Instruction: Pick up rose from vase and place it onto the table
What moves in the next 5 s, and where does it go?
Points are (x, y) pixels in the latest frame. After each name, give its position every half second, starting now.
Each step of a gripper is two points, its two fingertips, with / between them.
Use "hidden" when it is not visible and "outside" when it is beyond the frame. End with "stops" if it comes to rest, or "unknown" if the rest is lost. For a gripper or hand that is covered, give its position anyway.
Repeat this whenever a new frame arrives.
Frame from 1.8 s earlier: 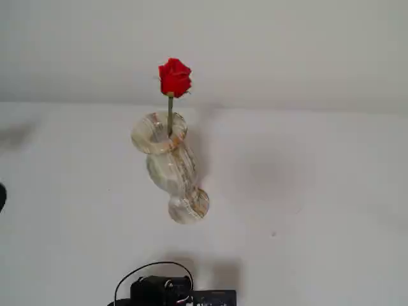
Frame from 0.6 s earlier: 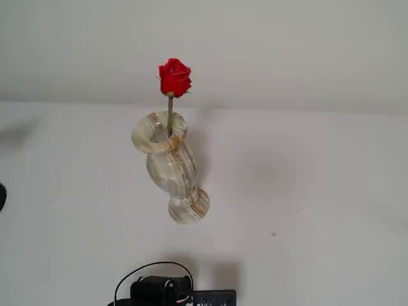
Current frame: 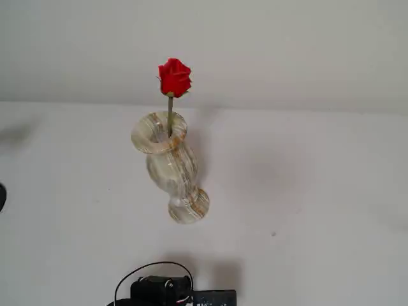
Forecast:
red rose with green stem: (173, 105) (173, 105) (173, 105) (173, 105) (178, 108) (184, 103) (200, 75) (251, 90) (269, 141) (253, 193) (253, 214)
black robot gripper: outside (187, 291)/(177, 281) (162, 194)/(130, 180) (166, 123)/(127, 108) (187, 106)/(160, 96) (192, 98)/(177, 94) (204, 61)/(191, 59) (258, 71)/(245, 68) (278, 124)/(267, 120) (261, 178)/(251, 175) (262, 202)/(251, 199)

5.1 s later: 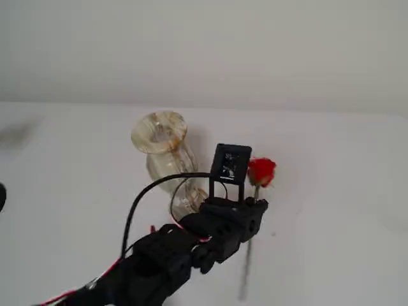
red rose with green stem: (255, 214) (259, 225) (245, 224) stops
black robot gripper: (265, 203)/(252, 200) (272, 214)/(261, 211) (276, 212)/(247, 208) (263, 211)/(241, 204) (250, 209)/(236, 201) (242, 208)/(233, 199) outside outside outside outside outside

